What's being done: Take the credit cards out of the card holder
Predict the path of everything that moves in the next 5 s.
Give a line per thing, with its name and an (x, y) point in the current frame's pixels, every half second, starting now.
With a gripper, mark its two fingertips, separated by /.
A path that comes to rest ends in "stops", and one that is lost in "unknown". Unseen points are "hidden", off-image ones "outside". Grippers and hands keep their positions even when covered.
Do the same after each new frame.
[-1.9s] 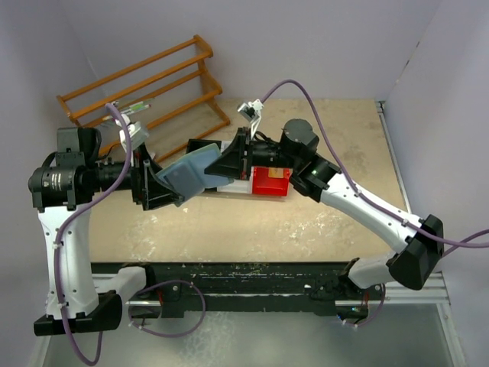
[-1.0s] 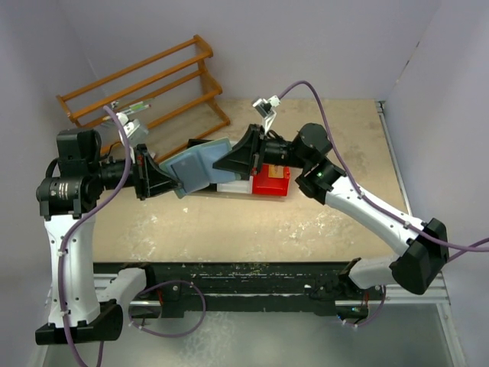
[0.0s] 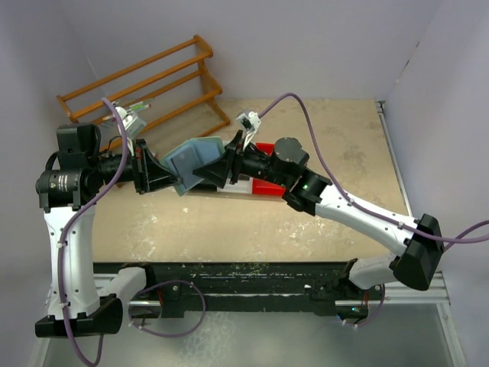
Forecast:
light blue card holder: (193, 164) (193, 167) (183, 162) (169, 160) (167, 159) (170, 159) stops
robot's left gripper: (183, 179)/(183, 179) (183, 182)/(183, 182) (172, 178)/(173, 178) (152, 174)/(153, 174) (155, 173)/(156, 173) (159, 174)/(160, 174) stops
robot's right gripper: (192, 168)/(200, 158) (197, 167)/(203, 160) (227, 146)/(243, 140) (172, 186)/(190, 173) (157, 179)/(177, 166) (161, 172)/(180, 162) (187, 159)/(206, 151) (191, 165)/(213, 155) (160, 182)/(179, 169) (156, 179)/(172, 168) (163, 176)/(177, 167)

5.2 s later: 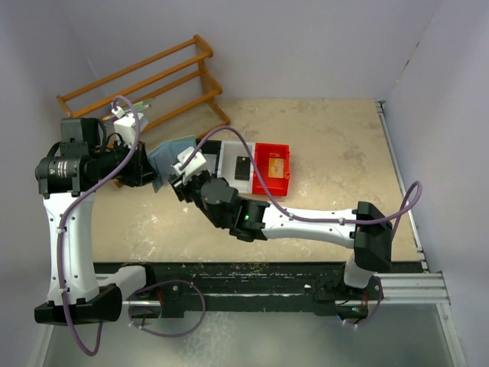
light blue card holder: (172, 161) (172, 161) (173, 161) (172, 161) (171, 160) (170, 160) (169, 161) (164, 160) stops
robot's right gripper: (167, 172)/(181, 164) (168, 177)/(187, 164) (166, 177)/(185, 164) (160, 177)/(180, 163) (165, 173)/(180, 163) (173, 164)/(189, 155) (169, 145)/(189, 132) (152, 170)/(170, 156) (148, 163)/(165, 153) (156, 155)/(169, 148) (172, 148)/(186, 143)

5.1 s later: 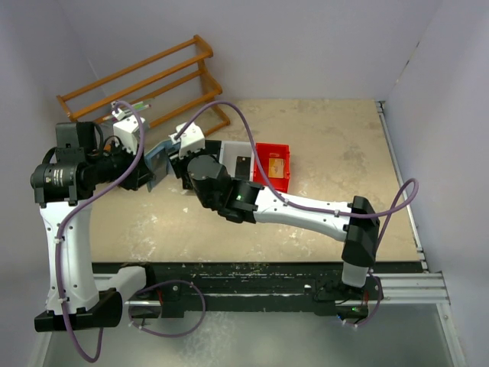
light blue card holder: (161, 161) (164, 161) (169, 161) (169, 161) (171, 161) (177, 163) (182, 163) (186, 163) stops
black credit card: (157, 166) (157, 166) (157, 165) (157, 165) (160, 166) (167, 168) (174, 169) (178, 170) (181, 169) stops
robot's left gripper: (155, 176)/(156, 176) (155, 176)/(156, 176) (154, 176)/(155, 176) (154, 175)/(155, 176) (156, 177)/(157, 177) (163, 178)/(164, 178) (170, 180)/(171, 180) (172, 179)/(173, 180) (176, 179)/(176, 179) stops
robot's right gripper: (172, 148)/(186, 142) (181, 151)/(195, 145) (200, 145)/(217, 140) (186, 156)/(201, 147) (169, 178)/(177, 168) (190, 158)/(197, 153) (194, 153)/(200, 148) (191, 158)/(194, 152) (193, 166)/(194, 159) (201, 164)/(200, 158) (199, 162)/(197, 156)

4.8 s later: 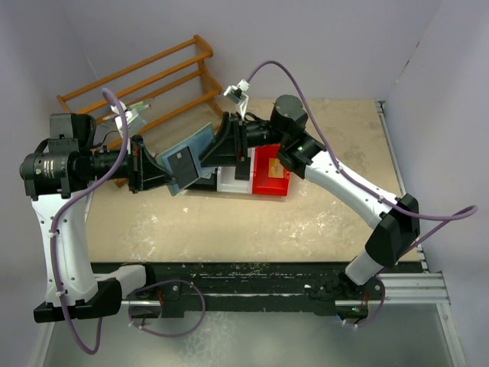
robot's right gripper: (200, 162)/(199, 156) (193, 164)/(192, 159) (191, 163)/(190, 160) (187, 165)/(187, 161) (189, 168)/(188, 164) (188, 168)/(187, 164) (188, 164)/(188, 164) (186, 166)/(186, 166) (192, 168)/(192, 168) (194, 171)/(193, 166) (184, 172)/(184, 166)

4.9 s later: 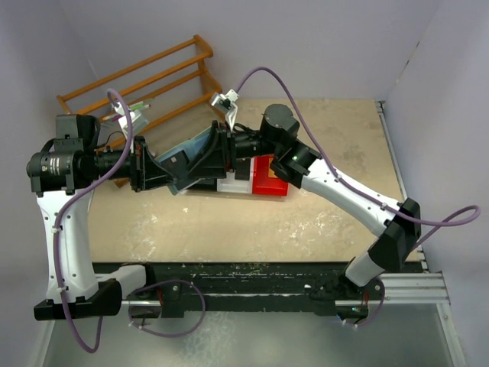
robot's right gripper: (186, 173)/(185, 166) (189, 170)/(189, 164) (191, 164)/(192, 159) (188, 160)/(189, 155) (185, 161)/(185, 160) (188, 164)/(188, 164) (194, 169)/(194, 169) (194, 172)/(192, 167) (191, 171)/(189, 162) (188, 165)/(191, 154) (185, 163)/(186, 158)

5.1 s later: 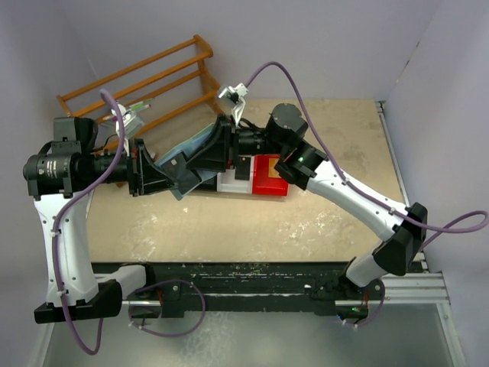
light blue card holder: (187, 162) (187, 163) (188, 164) (189, 164) (189, 164) (189, 164) (194, 164) (184, 159) (170, 155) (179, 158) (185, 158)
black credit card: (181, 174) (181, 175) (182, 176) (183, 175) (183, 174) (182, 174) (195, 168) (213, 161) (234, 158) (241, 162) (242, 164)
robot's left gripper: (180, 183)/(181, 184) (180, 184)/(181, 185) (181, 184)/(181, 186) (181, 184)/(182, 185) (181, 183)/(181, 185) (180, 183)/(181, 185) (180, 183)/(181, 184) (169, 172)/(170, 173) (157, 168)/(158, 169) (166, 172)/(167, 173) (170, 172)/(171, 173)
robot's right gripper: (184, 164)/(184, 161) (182, 169)/(181, 168) (186, 169)/(185, 167) (192, 166)/(192, 165) (193, 167)/(192, 165) (190, 166)/(190, 166) (203, 160)/(203, 160) (228, 150)/(228, 150) (239, 150)/(239, 150) (242, 157)/(242, 157) (245, 157)/(245, 157)

